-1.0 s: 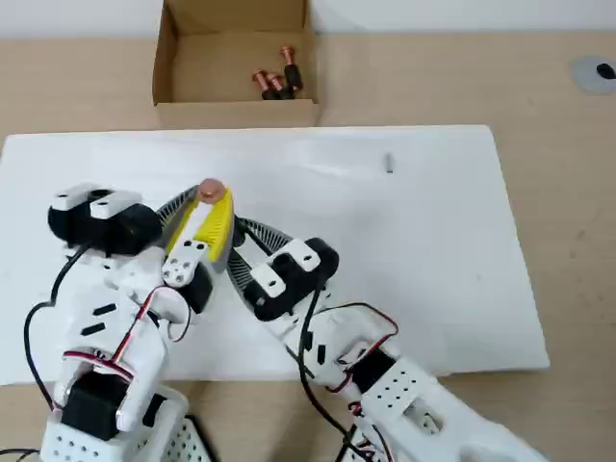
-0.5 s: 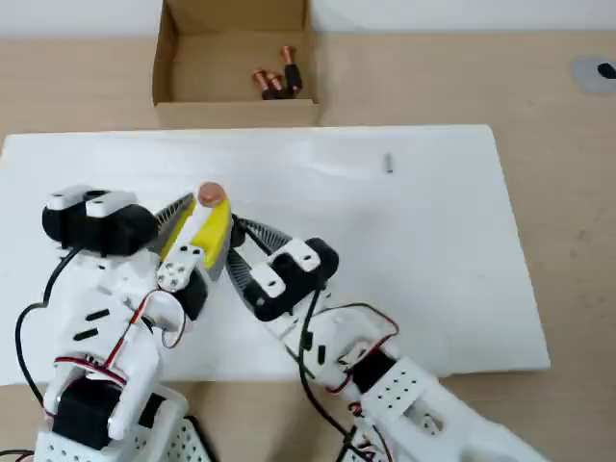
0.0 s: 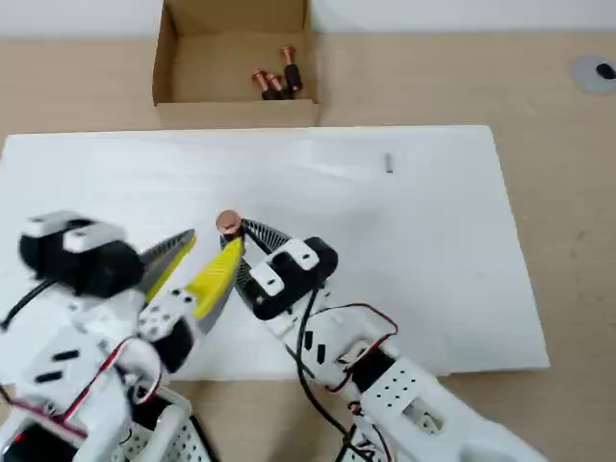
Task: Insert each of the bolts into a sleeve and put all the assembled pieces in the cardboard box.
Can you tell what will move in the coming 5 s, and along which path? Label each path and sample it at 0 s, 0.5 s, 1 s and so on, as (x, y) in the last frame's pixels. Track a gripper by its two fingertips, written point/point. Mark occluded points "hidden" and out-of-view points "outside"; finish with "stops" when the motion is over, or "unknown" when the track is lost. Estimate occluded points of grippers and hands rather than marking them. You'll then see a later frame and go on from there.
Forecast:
copper bolt: (231, 232) (262, 139) (281, 75) (281, 68) (279, 77) stops
black sleeve: (233, 239) (264, 145) hidden hidden hidden hidden hidden hidden (287, 86) stops
left gripper: (194, 230)/(240, 238) (155, 273)/(174, 278) (140, 289)/(146, 293) (144, 288)/(149, 292) (150, 291)/(156, 295) (153, 287)/(160, 291) (148, 275)/(154, 278) (131, 274)/(136, 276) (113, 272)/(118, 274) (134, 280)/(141, 282) (138, 272)/(144, 275)
right gripper: (222, 239)/(241, 219) (253, 147)/(273, 134) (271, 82)/(292, 74) (273, 75)/(293, 68) (272, 85)/(294, 76) (273, 88)/(297, 78) (280, 96)/(304, 88) (309, 135)/(332, 128) (339, 173)/(361, 167) (377, 237)/(396, 234) (379, 265)/(394, 262)

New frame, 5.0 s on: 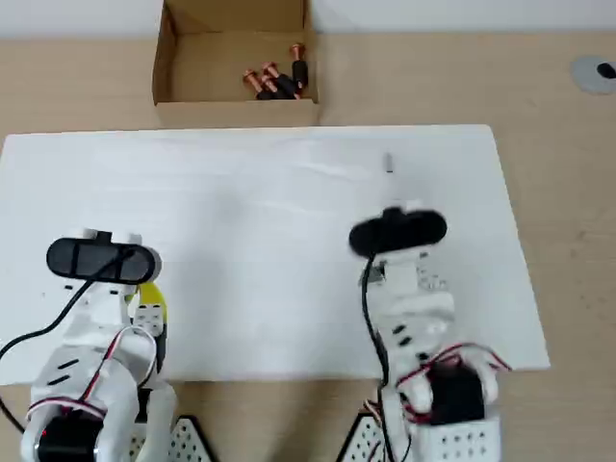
right gripper: (379, 265)/(394, 262) (370, 273)/(379, 270) stops

